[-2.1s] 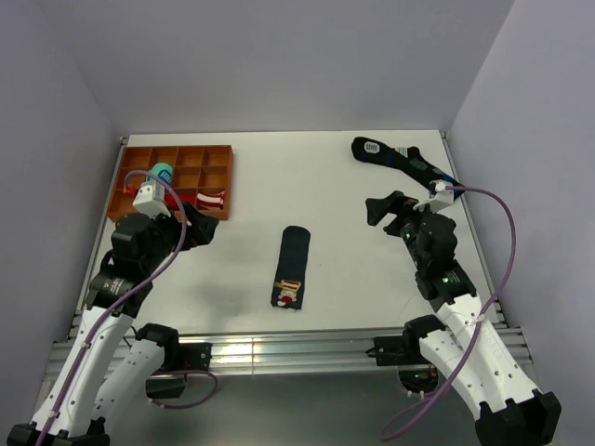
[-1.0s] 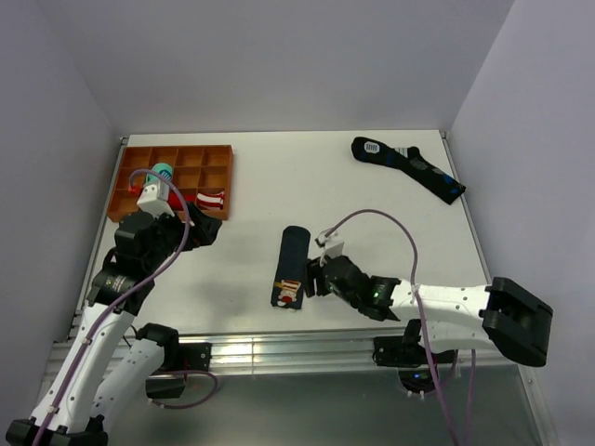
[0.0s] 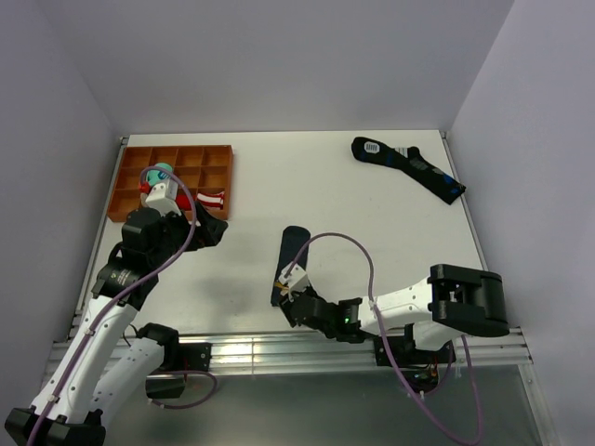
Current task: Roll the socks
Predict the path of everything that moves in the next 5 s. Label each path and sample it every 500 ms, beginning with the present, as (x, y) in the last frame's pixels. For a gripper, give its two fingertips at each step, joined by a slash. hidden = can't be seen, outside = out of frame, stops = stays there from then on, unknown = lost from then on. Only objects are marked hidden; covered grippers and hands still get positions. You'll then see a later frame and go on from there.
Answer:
dark navy sock with reindeer: (291, 267) (291, 267) (291, 267) (292, 265) (293, 263) (293, 263) (293, 263) (293, 262) (292, 261) (282, 256) (264, 253)
robot's left gripper: (197, 226)/(225, 223) (198, 227)/(226, 223) (199, 227)/(227, 224) (205, 231)/(232, 226) (229, 259)/(246, 252) (236, 261)/(253, 256) (236, 260)/(253, 255) (236, 260)/(254, 254) (235, 260)/(253, 254) (232, 260)/(249, 254) (226, 264)/(239, 258)
robot's right gripper: (281, 305)/(294, 294) (283, 308)/(293, 298) (285, 306)/(292, 299) (289, 296)/(293, 293) (285, 290)/(288, 287) (285, 299)/(294, 291) (287, 305)/(296, 296) (284, 303)/(292, 295) (286, 297)/(288, 295) (280, 284)/(282, 282) (267, 285)/(268, 283)

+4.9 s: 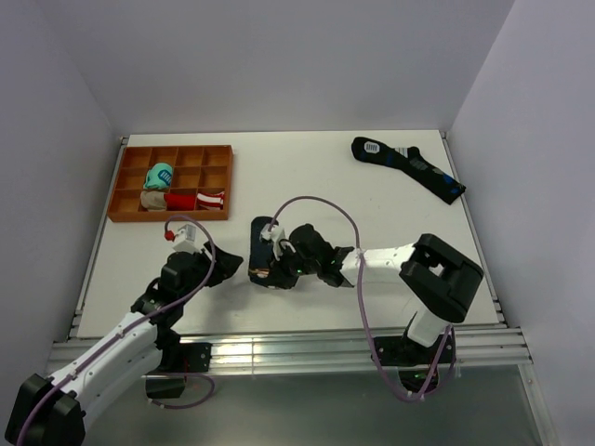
robot's left gripper: (227, 264)/(240, 258) (230, 268)/(234, 265) (238, 274)/(238, 274) (248, 276)/(248, 276) (256, 277)/(256, 277) (254, 277)/(254, 277) (255, 272)/(255, 272) (259, 269)/(259, 269) (268, 276)/(268, 276) (271, 277)/(271, 277) (273, 277)/(273, 277)
robot's right gripper: (265, 282)/(266, 280) (269, 295)/(275, 284) (288, 270)/(289, 269) (289, 280)/(289, 280) (282, 282)/(282, 282) (286, 285)/(294, 280) (275, 294)/(284, 282) (274, 301)/(282, 288) (274, 298)/(282, 288) (278, 292)/(283, 286) (278, 288)/(279, 287)

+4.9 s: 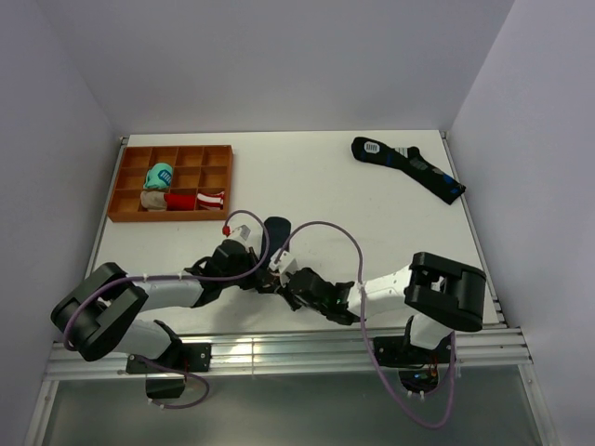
dark navy sock with reindeer: (273, 256) (270, 255) (269, 254) (266, 254) (262, 255) stops
robot's left gripper: (273, 277)/(273, 277) (273, 277)/(273, 277) (272, 277)/(272, 277) (270, 278)/(270, 278) (254, 270)/(266, 267) (247, 270)/(261, 269) (254, 272)/(265, 272) (257, 276)/(267, 276) (259, 278)/(268, 278) stops

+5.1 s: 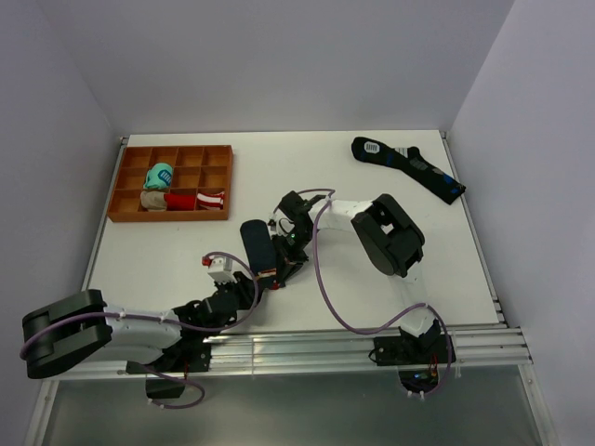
robot's left gripper: (258, 281)/(265, 281) (262, 284)/(262, 284) (259, 287)/(259, 287) (255, 293)/(255, 293) (254, 293)/(254, 293) (255, 293)/(255, 293) (256, 293)/(256, 293) (255, 292)/(255, 292) (257, 292)/(257, 292) (257, 291)/(258, 291) (250, 285)/(255, 281)
robot's right gripper: (279, 282)/(279, 282) (279, 282)/(279, 282) (278, 278)/(282, 277) (272, 265)/(277, 263) (274, 275)/(279, 271) (270, 275)/(276, 270) (268, 275)/(274, 269) (267, 282)/(274, 275) (270, 285)/(276, 279) (273, 282)/(273, 282) (270, 280)/(271, 280)

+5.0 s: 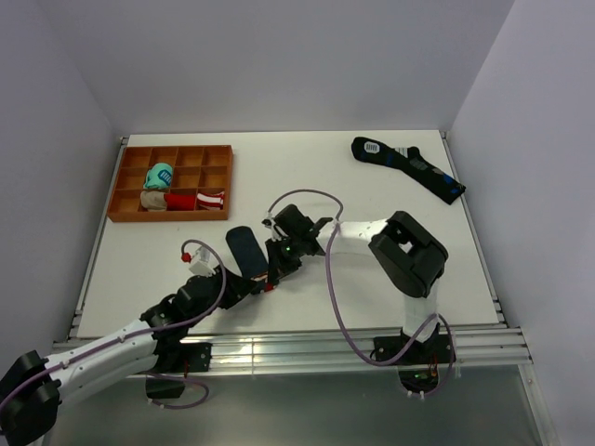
dark navy sock with reindeer: (251, 260) (253, 262) (260, 264) (263, 265) (263, 265) (263, 265) (263, 265) (266, 264) stops
robot's left gripper: (250, 285)/(255, 281) (248, 292)/(255, 290) (248, 289)/(257, 288) (259, 284)/(270, 287) (270, 285)/(281, 289) (271, 289)/(282, 292) (272, 288)/(282, 291) (273, 288)/(284, 290) (276, 287)/(288, 289) (277, 288)/(285, 289) (280, 293)/(284, 292)
robot's right gripper: (270, 280)/(271, 280) (273, 281)/(273, 281) (285, 283)/(285, 282) (287, 284)/(287, 284) (286, 285)/(287, 285) (286, 285)/(287, 285) (286, 285)/(287, 285) (287, 285)/(288, 285) stops

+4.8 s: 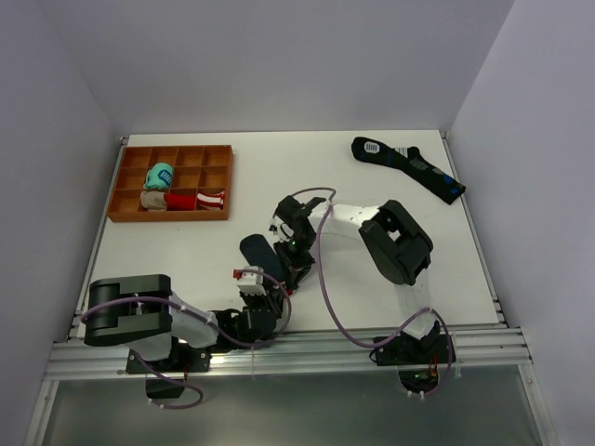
dark navy sock with reindeer: (267, 266) (273, 270) (277, 272) (277, 272) (278, 271) (280, 271) (284, 270) (288, 269) stops
robot's left gripper: (279, 292)/(284, 292) (283, 295)/(286, 295) (283, 299)/(285, 299) (280, 298)/(281, 297) (281, 297)/(283, 297) (282, 296)/(283, 296) (281, 296)/(283, 295) (278, 293)/(279, 292) (276, 290)/(280, 288) (265, 267)/(274, 263) (276, 252)/(286, 249)
robot's right gripper: (288, 288)/(291, 287) (284, 284)/(292, 282) (283, 263)/(290, 259) (288, 283)/(294, 279) (282, 279)/(287, 274) (285, 292)/(289, 286) (288, 294)/(294, 289) (286, 297)/(292, 291) (291, 295)/(291, 294) stops

